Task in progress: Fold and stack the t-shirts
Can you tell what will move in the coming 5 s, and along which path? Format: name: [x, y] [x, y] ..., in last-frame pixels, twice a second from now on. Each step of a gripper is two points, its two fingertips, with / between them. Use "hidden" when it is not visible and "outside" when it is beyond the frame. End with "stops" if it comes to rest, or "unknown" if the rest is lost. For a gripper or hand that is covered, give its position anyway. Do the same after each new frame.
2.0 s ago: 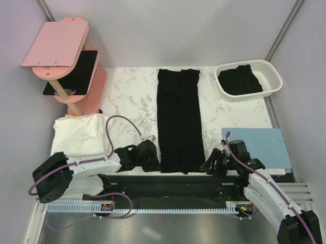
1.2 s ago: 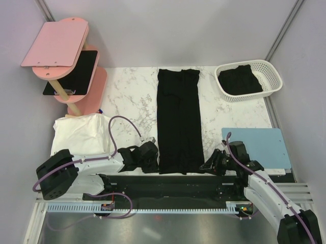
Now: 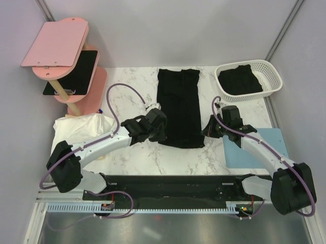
black t-shirt: [179, 109] [179, 105] [179, 104] [179, 104] [179, 104] [178, 105] [177, 115] [177, 112] [177, 105] [179, 99] [179, 95]
robot's left gripper: [165, 137]/[165, 137] [161, 119]/[161, 119] [151, 113]/[167, 111] [145, 127]/[160, 125] [154, 136]/[161, 134] [161, 137]/[161, 137] [159, 149]/[159, 149] [162, 128]/[162, 128] [162, 103]/[162, 103] [158, 85]/[158, 85] [151, 86]/[163, 80]
robot's right gripper: [202, 133]/[202, 133] [196, 113]/[196, 113] [188, 103]/[201, 104] [195, 119]/[209, 121] [195, 131]/[204, 133] [194, 137]/[194, 137] [195, 149]/[195, 149] [197, 129]/[197, 129] [197, 102]/[197, 102] [192, 83]/[192, 83] [188, 81]/[201, 84]

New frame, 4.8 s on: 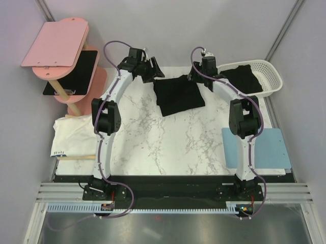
black t-shirt: [179, 95] [179, 95] [178, 95] [177, 95] [175, 104] [176, 122] stops
robot's left gripper: [156, 80]/[164, 76] [148, 101]/[160, 95] [154, 111]/[165, 106] [164, 108]/[164, 108] [160, 118]/[160, 118] [147, 135]/[156, 130] [143, 123]/[155, 119] [154, 113]/[154, 113] [160, 117]/[160, 117] [161, 120]/[161, 120] [127, 117]/[143, 114]
robot's right gripper: [188, 76]/[196, 78] [192, 85]/[205, 88] [194, 96]/[206, 99] [200, 103]/[200, 103] [194, 116]/[194, 116] [190, 138]/[198, 139] [194, 124]/[209, 126] [192, 107]/[192, 107] [182, 110]/[182, 110] [189, 106]/[189, 106] [191, 94]/[194, 95]

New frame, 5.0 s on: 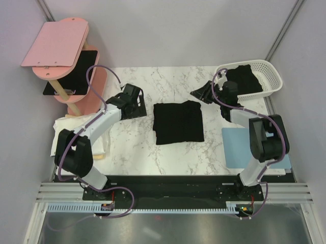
black t-shirt: [178, 123] [178, 123] [178, 123] [178, 123] [178, 123] [178, 123] [178, 123] [179, 123] [181, 123] [183, 123] [167, 116]
folded white t-shirt: [81, 135] [80, 136] [77, 138] [79, 138] [102, 133] [115, 128] stops
folded pale yellow t-shirt: [82, 138] [81, 138] [79, 140] [81, 140] [103, 135] [116, 130] stops
robot's left gripper: [127, 117]/[142, 115] [106, 132]/[121, 132] [90, 139]/[105, 139] [97, 144]/[97, 144] [124, 133]/[124, 133] [141, 124]/[152, 124] [155, 126]/[166, 124] [153, 125]/[164, 122] [161, 124]/[169, 121] [171, 125]/[171, 125] [162, 102]/[162, 102]
robot's right gripper: [191, 93]/[194, 95] [195, 99]/[200, 101] [196, 100]/[201, 103] [196, 104]/[200, 107] [196, 110]/[200, 113] [196, 114]/[201, 118] [196, 116]/[201, 119] [197, 118]/[202, 121] [197, 118]/[203, 121] [199, 116]/[207, 120] [202, 117]/[210, 121]

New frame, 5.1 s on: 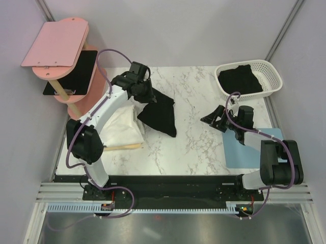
black t-shirt: [159, 112] [139, 112] [125, 115] [122, 122] [120, 124] [120, 124] [120, 124] [120, 124] [120, 124] [120, 124] [117, 126]
robot's left gripper: [155, 101]/[155, 101] [138, 98]/[138, 98] [112, 113]/[112, 113] [105, 121]/[105, 121] [93, 121]/[110, 114] [142, 115]/[142, 115] [153, 125]/[153, 125] [153, 123]/[153, 123] [160, 100]/[160, 100] [148, 117]/[148, 117] [143, 122]/[143, 122]
robot's right gripper: [201, 119]/[209, 124] [201, 123]/[208, 128] [200, 125]/[208, 130] stops

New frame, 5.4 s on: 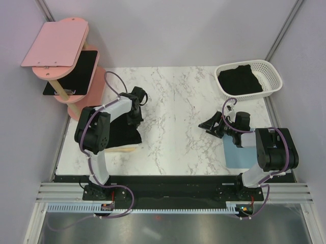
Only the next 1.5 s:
black t-shirt: [113, 128] [91, 135] [77, 140] [78, 139]
folded white t-shirt: [110, 131] [88, 139] [75, 142] [75, 142]
folded pale yellow t-shirt: [111, 133] [95, 140] hidden [76, 145]
robot's left gripper: [136, 127]/[136, 127] [118, 137]/[118, 137] [103, 140]/[104, 140] [111, 128]/[127, 126]

